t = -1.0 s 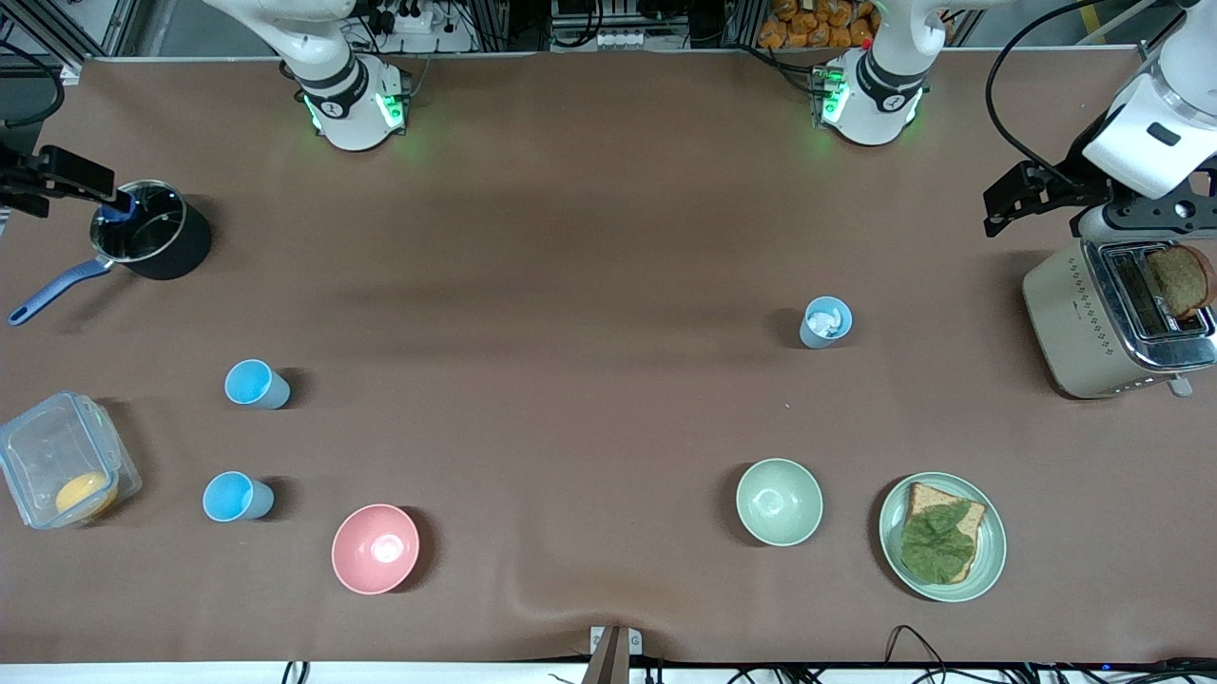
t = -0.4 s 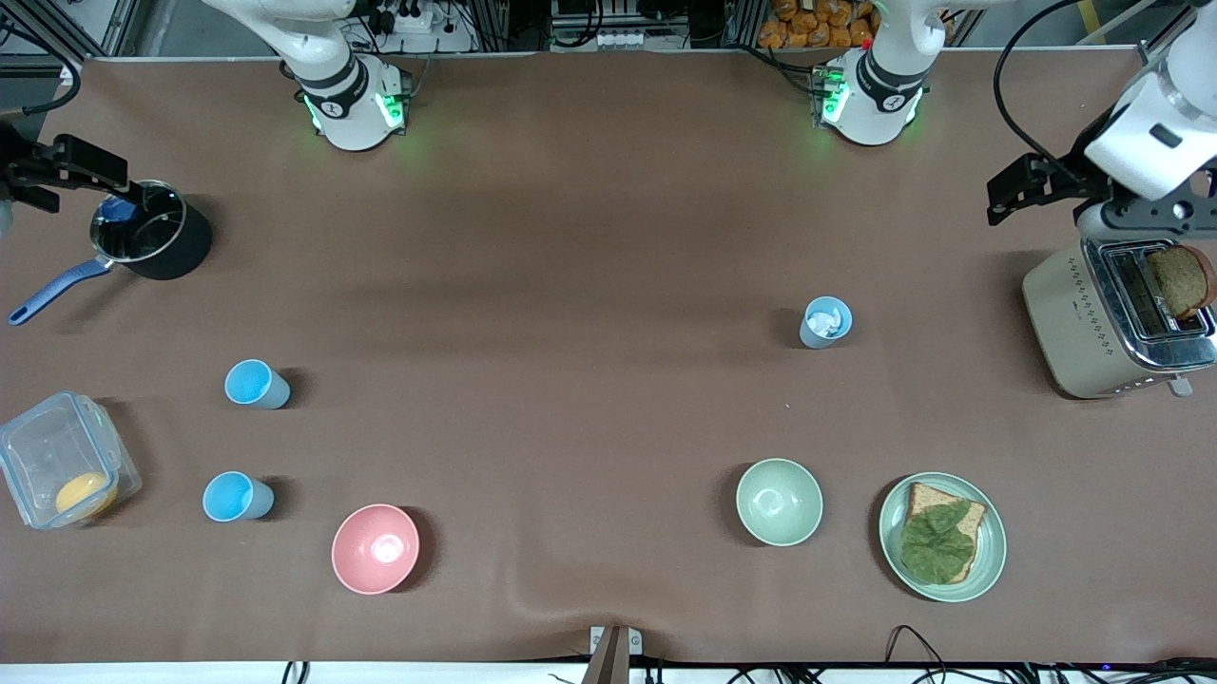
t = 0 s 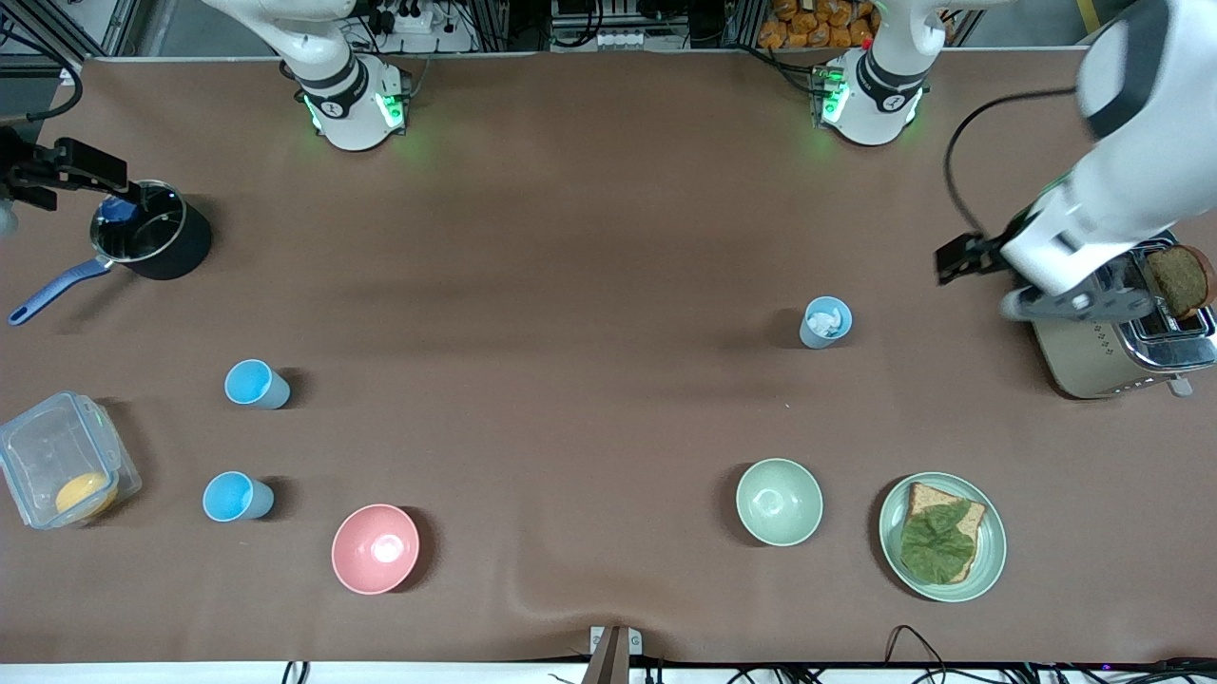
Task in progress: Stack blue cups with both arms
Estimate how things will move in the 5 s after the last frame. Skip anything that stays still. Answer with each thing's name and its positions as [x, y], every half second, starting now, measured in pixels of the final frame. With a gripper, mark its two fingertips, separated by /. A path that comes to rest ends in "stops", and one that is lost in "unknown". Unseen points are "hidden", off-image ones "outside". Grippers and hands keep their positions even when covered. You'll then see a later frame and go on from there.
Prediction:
blue cup with white contents: [825, 321] [825, 321] [825, 321] [808, 321] [778, 320] [676, 290] [569, 246] [547, 231] [553, 235] stops
empty blue cup: [257, 384] [257, 384] [257, 384] [257, 384] [257, 384] [257, 384] [259, 381] [286, 365] [340, 337] [401, 305] [504, 252]
robot's left gripper: [941, 280]/[1011, 282] [871, 313]/[925, 315] [838, 308]/[890, 314] [831, 321]/[866, 325] [821, 325]/[823, 326] [691, 292]/[693, 292] [574, 237]/[576, 237] [564, 231]/[566, 231] [565, 237]/[584, 239] [653, 253]/[721, 244] [962, 298]/[1039, 285]
robot's right gripper: [59, 202]/[137, 196] [87, 215]/[159, 209] [144, 302]/[202, 300] [177, 369]/[227, 369] [188, 378]/[237, 378] [201, 394]/[247, 394] [230, 386]/[244, 386] [252, 368]/[253, 368] [300, 338]/[302, 337] [376, 309]/[378, 308] [484, 247]/[486, 247]

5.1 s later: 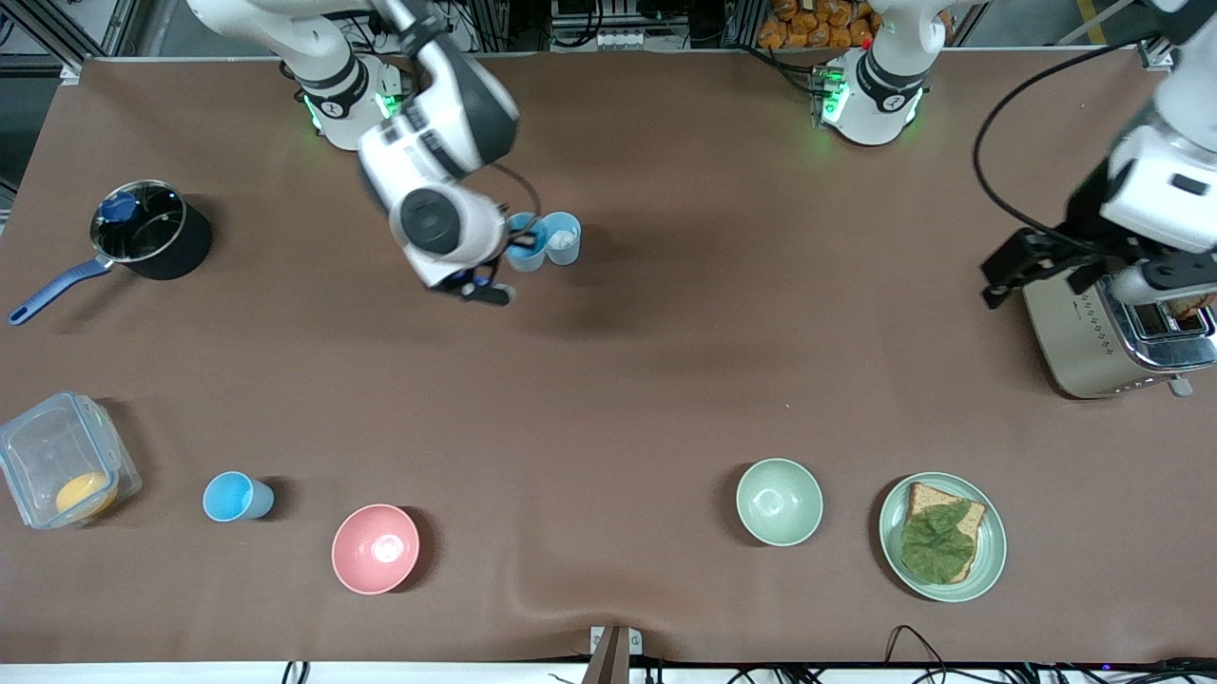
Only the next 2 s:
empty blue cup: [525, 241] [551, 225] [565, 213] [561, 218] [557, 223]
robot's left gripper: [991, 301]/[1068, 287] [1059, 281]/[1141, 269] [1049, 273]/[1130, 262] [1060, 250]/[1142, 237] [1059, 250]/[1141, 237]
robot's right gripper: [505, 234]/[507, 235] [531, 216]/[532, 217] [545, 206]/[547, 206] [529, 201]/[543, 206] [441, 225]/[493, 241]

